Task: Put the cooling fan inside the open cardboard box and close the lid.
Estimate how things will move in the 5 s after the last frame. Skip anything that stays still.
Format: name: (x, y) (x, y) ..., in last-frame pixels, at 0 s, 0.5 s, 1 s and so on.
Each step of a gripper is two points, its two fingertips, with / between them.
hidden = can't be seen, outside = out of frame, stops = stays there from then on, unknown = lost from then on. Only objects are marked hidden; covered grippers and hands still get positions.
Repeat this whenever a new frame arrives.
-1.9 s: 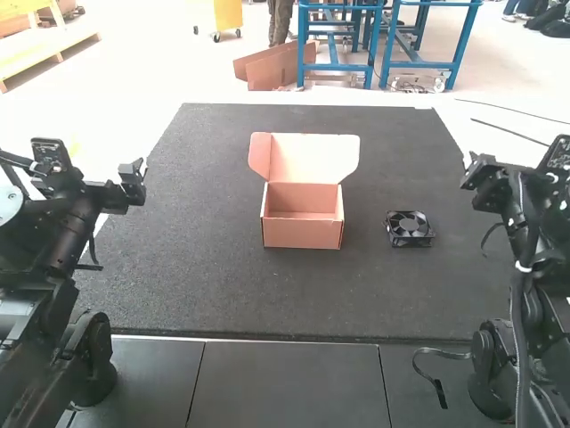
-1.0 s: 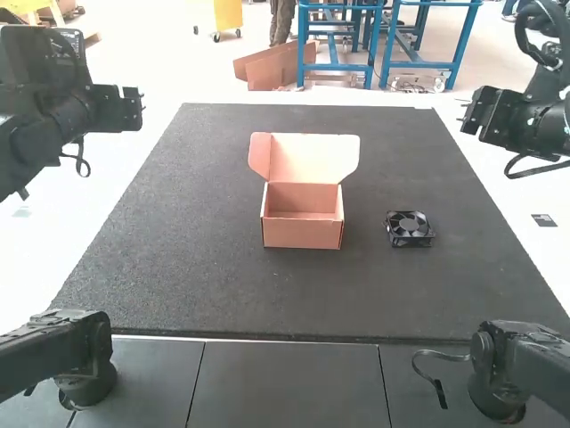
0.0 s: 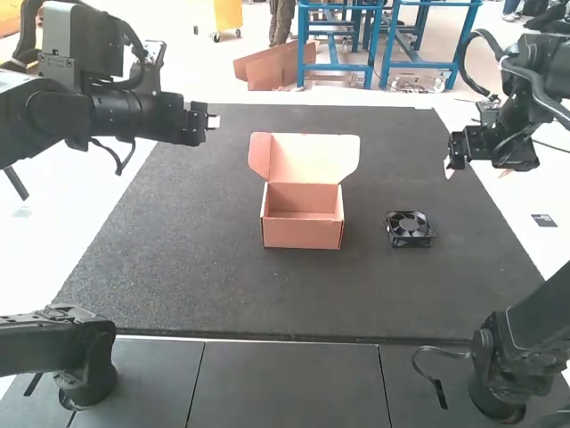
black cooling fan: (410, 229) (410, 229) (410, 229) (410, 229) (410, 229) (410, 229) (410, 229) (410, 228) (410, 228) (415, 192) (410, 183)
robot's left gripper: (169, 117)/(214, 121) (175, 138)/(219, 143) (176, 140)/(220, 146) (176, 140)/(220, 146) (178, 142)/(222, 147) (178, 143)/(222, 148) (177, 142)/(221, 148) (177, 143)/(221, 149) (177, 143)/(221, 149) (178, 138)/(222, 144) (178, 135)/(222, 142)
robot's right gripper: (450, 173)/(495, 173) (441, 199)/(480, 199) (432, 219)/(469, 220) (430, 221)/(466, 222) (428, 228)/(463, 229) (427, 232)/(454, 234) (425, 231)/(435, 231) (425, 231)/(428, 231) (425, 229)/(425, 229) (432, 187)/(432, 187) (432, 191)/(432, 191)

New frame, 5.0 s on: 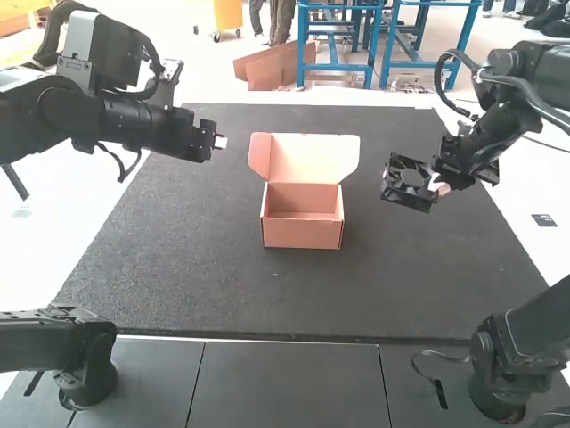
black cooling fan: (410, 183) (357, 206) (319, 221) (304, 199) (305, 192) (308, 199) (301, 213) (297, 220) stops
robot's left gripper: (178, 135)/(222, 142) (179, 139)/(222, 147) (177, 152)/(220, 165) (177, 151)/(219, 165) (187, 153)/(227, 166) (188, 151)/(228, 165) (190, 141)/(230, 154) (174, 132)/(218, 129) (177, 145)/(220, 143) (186, 149)/(227, 149) (199, 145)/(237, 145)
robot's right gripper: (432, 191)/(432, 191) (381, 212)/(381, 213) (342, 225)/(342, 225) (318, 202)/(318, 202) (330, 188)/(330, 188) (327, 203)/(327, 203) (309, 198)/(332, 201) (311, 117)/(346, 126) (355, 116)/(390, 117) (353, 140)/(387, 141) (341, 145)/(372, 147)

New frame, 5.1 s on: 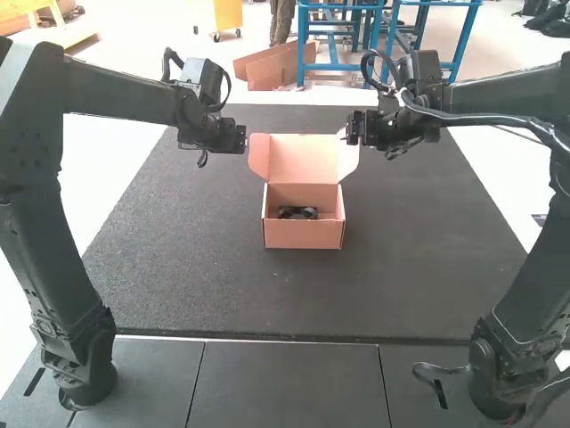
cardboard box with hinged lid: (304, 192) (304, 192) (304, 192) (304, 191) (304, 191) (304, 191) (304, 190) (304, 191) (304, 195) (303, 202) (303, 206)
robot's left gripper: (201, 145)/(239, 145) (224, 147)/(261, 148) (225, 148)/(262, 148) (225, 147)/(262, 148) (231, 150)/(268, 151) (232, 155)/(269, 157) (230, 160)/(267, 162) (227, 160)/(265, 161) (228, 171)/(266, 173) (225, 184)/(263, 186) (225, 196)/(263, 198)
robot's right gripper: (340, 139)/(370, 142) (335, 134)/(362, 138) (341, 138)/(353, 141) (345, 144)/(345, 144) (344, 145)/(344, 145) (336, 155)/(336, 155) (340, 162)/(340, 162) (344, 167)/(344, 167) (340, 182)/(340, 182) (337, 200)/(337, 200) (339, 214)/(339, 214)

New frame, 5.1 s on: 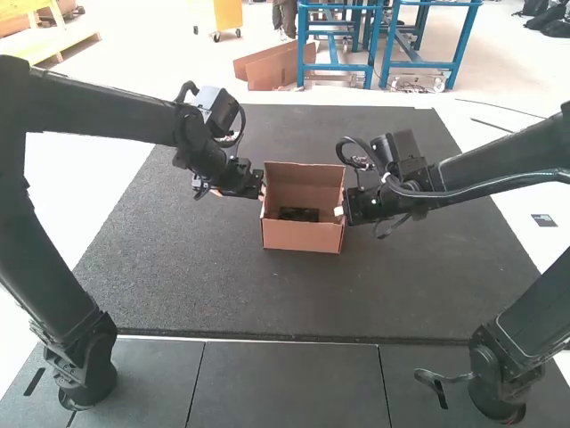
robot's left gripper: (223, 193)/(261, 195) (203, 181)/(242, 185) (225, 132)/(264, 136) (275, 160)/(311, 169) (278, 191)/(313, 202) (278, 196)/(313, 207) (232, 102)/(273, 103) (167, 93)/(212, 92) (142, 122)/(190, 123) (115, 133)/(166, 136) (105, 145)/(158, 148)
robot's right gripper: (337, 213)/(343, 211) (326, 203)/(360, 197) (352, 154)/(389, 148) (362, 161)/(399, 155) (361, 157)/(398, 153) (366, 157)/(403, 154) (370, 124)/(409, 129) (408, 111)/(450, 119) (422, 141)/(466, 146) (430, 157)/(476, 160) (435, 171)/(483, 172)

